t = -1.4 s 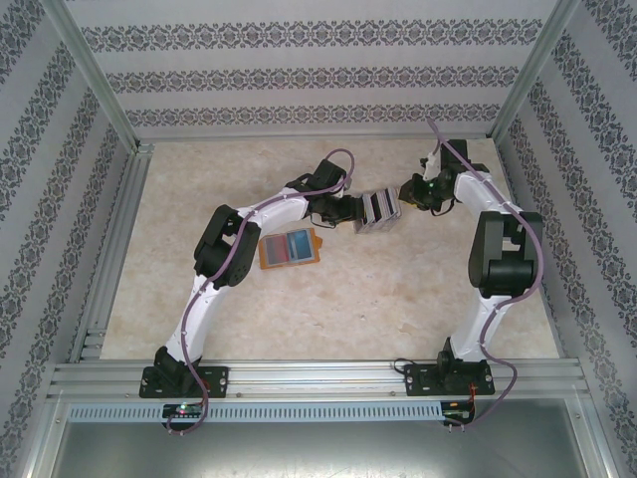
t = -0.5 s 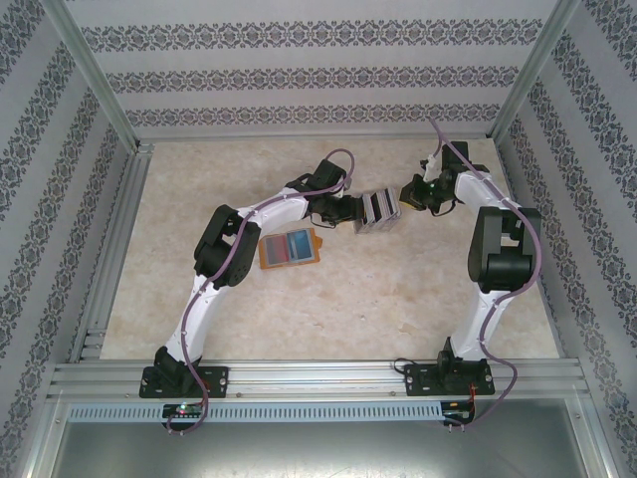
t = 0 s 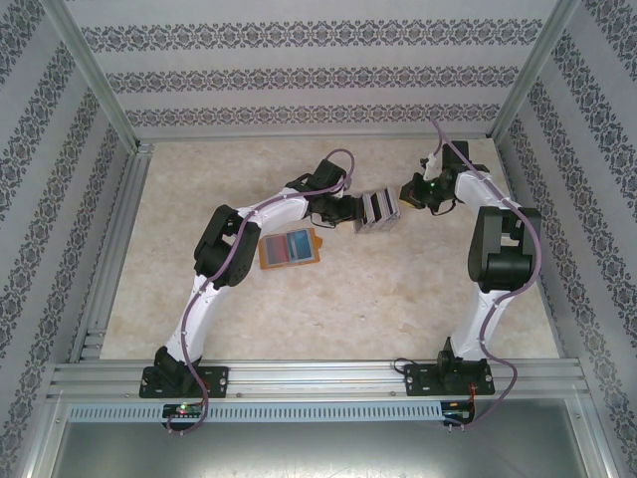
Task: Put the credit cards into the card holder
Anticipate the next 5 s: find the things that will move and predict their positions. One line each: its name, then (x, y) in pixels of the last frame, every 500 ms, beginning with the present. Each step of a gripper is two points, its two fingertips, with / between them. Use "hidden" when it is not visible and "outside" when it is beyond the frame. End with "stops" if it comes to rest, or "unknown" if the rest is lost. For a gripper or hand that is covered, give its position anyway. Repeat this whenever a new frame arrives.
white patterned credit card: (394, 202) (393, 203) (393, 204) (392, 205) (391, 206) (391, 206) (391, 203) (392, 200) (394, 199) (396, 198) (403, 193)
robot's right gripper: (399, 199)/(400, 199) (397, 194)/(405, 199) (392, 196)/(401, 202) (385, 195)/(394, 201) (382, 198)/(392, 202) (382, 195)/(392, 200) (389, 195)/(393, 197) (395, 196)/(397, 197) (392, 193)/(396, 196) (397, 193)/(399, 195) (407, 186)/(409, 187)

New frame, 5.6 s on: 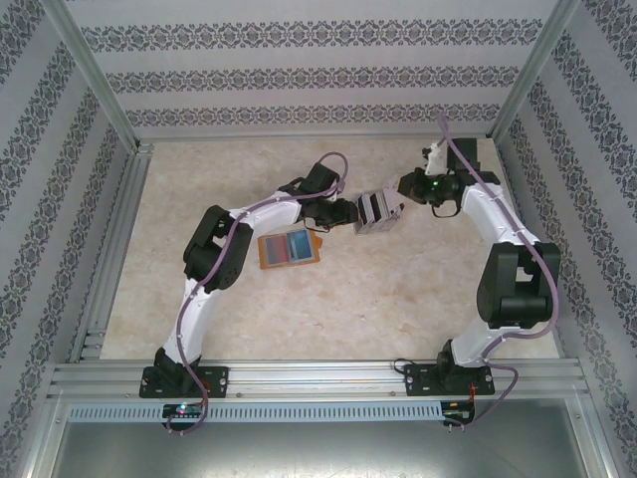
white patterned credit card: (395, 190) (339, 214) (304, 244) (300, 243) (297, 243) (295, 243) (297, 245) (296, 246) (291, 244) stops
robot's left gripper: (344, 222)/(355, 219) (299, 222)/(310, 217) (271, 243)/(282, 237) (263, 252)/(274, 246) stops
robot's right gripper: (397, 189)/(399, 190) (343, 213)/(345, 213) (308, 239)/(309, 240) (303, 241)/(304, 241) (300, 239)/(301, 239) (300, 239)/(301, 240) (302, 242)/(303, 242) (302, 244)/(304, 244) (296, 242)/(298, 242) (294, 239)/(296, 240) (291, 242)/(293, 242)

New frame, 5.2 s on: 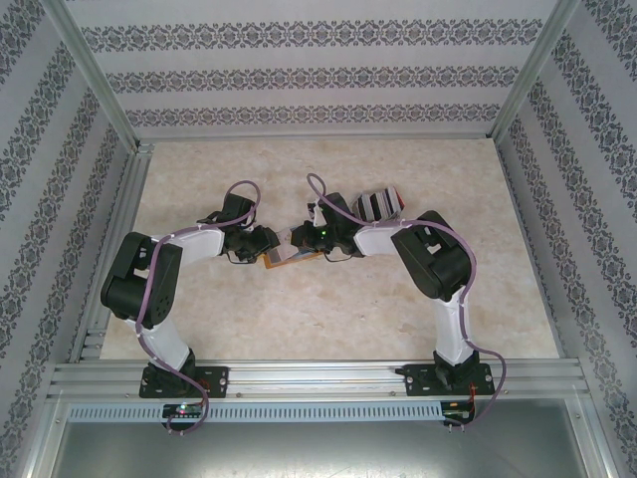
robot's right gripper: (290, 242)/(292, 243) (287, 241)/(289, 242) (292, 246)/(300, 248) (301, 237)/(303, 237) (290, 243)/(292, 244) (282, 248)/(285, 248) (307, 230)/(313, 231) (322, 233)/(331, 234) (317, 236)/(326, 236) (321, 236)/(323, 236) (313, 225)/(314, 225)

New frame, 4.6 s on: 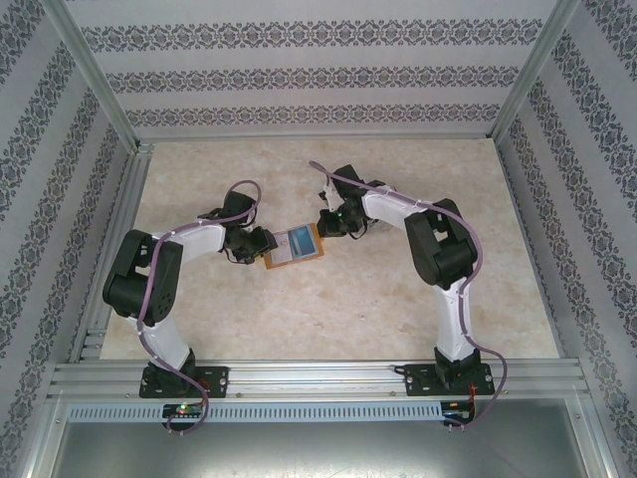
orange card holder: (293, 245) (288, 246) (283, 247) (279, 249) (276, 254) stops
robot's left gripper: (263, 255)/(274, 249) (263, 255)/(274, 249) (263, 256)/(274, 249) (259, 254)/(270, 247) (237, 242)/(247, 234) (240, 242)/(250, 234) (245, 234)/(255, 228) (268, 224)/(274, 221) (276, 246)/(278, 245) (268, 260)/(269, 260) (268, 264)/(268, 264)
robot's right gripper: (321, 235)/(323, 235) (310, 226)/(312, 226) (291, 228)/(292, 228) (284, 234)/(285, 235) (268, 247)/(271, 247) (259, 252)/(269, 253) (281, 234)/(291, 236) (288, 240)/(298, 242) (290, 242)/(300, 244) (290, 245)/(301, 247) (273, 250)/(284, 253)

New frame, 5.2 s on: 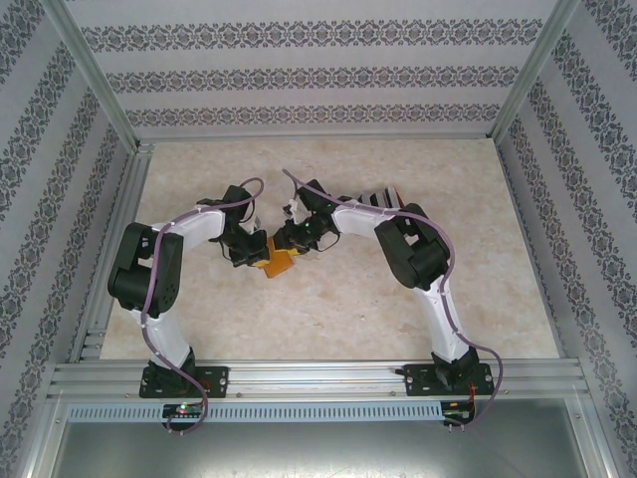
orange card holder: (275, 257) (296, 241) (336, 238) (321, 249) (309, 256) (308, 254) (308, 254) (308, 254) (295, 259) stops
robot's left gripper: (267, 264)/(268, 263) (269, 258)/(272, 256) (271, 246)/(274, 244) (263, 255)/(266, 253) (261, 251)/(265, 248) (287, 235)/(291, 233) (293, 240)/(297, 238) (293, 245)/(297, 243) (291, 250)/(295, 247) (288, 257)/(288, 257) (288, 257)/(288, 257)
robot's right gripper: (274, 250)/(281, 252) (299, 236)/(302, 236) (336, 225)/(340, 223) (313, 242)/(319, 236) (292, 253)/(305, 246) (331, 229)/(336, 229) (300, 257)/(305, 257) (322, 239)/(328, 241) (306, 260)/(311, 261) (317, 251)/(324, 251) (304, 262)/(313, 261)

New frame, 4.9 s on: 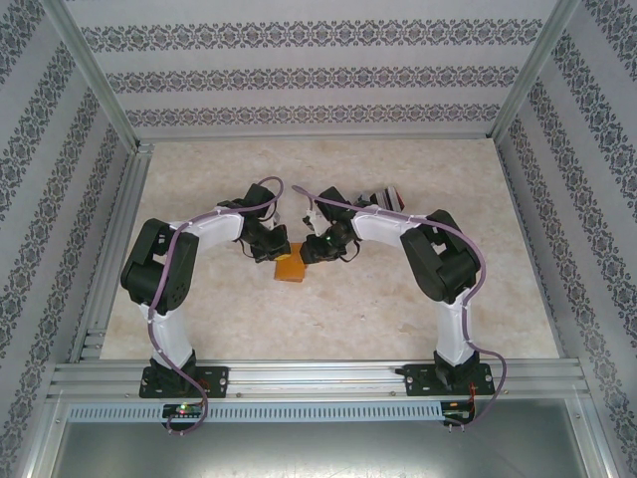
robot's right gripper: (305, 262)/(313, 261) (307, 260)/(309, 260) (311, 253)/(312, 253) (314, 248)/(314, 249) (307, 234)/(313, 235) (306, 254)/(315, 253) (308, 253)/(309, 253) (315, 249)/(315, 249) (315, 248)/(316, 248) (308, 250)/(309, 250) (300, 245)/(304, 244)

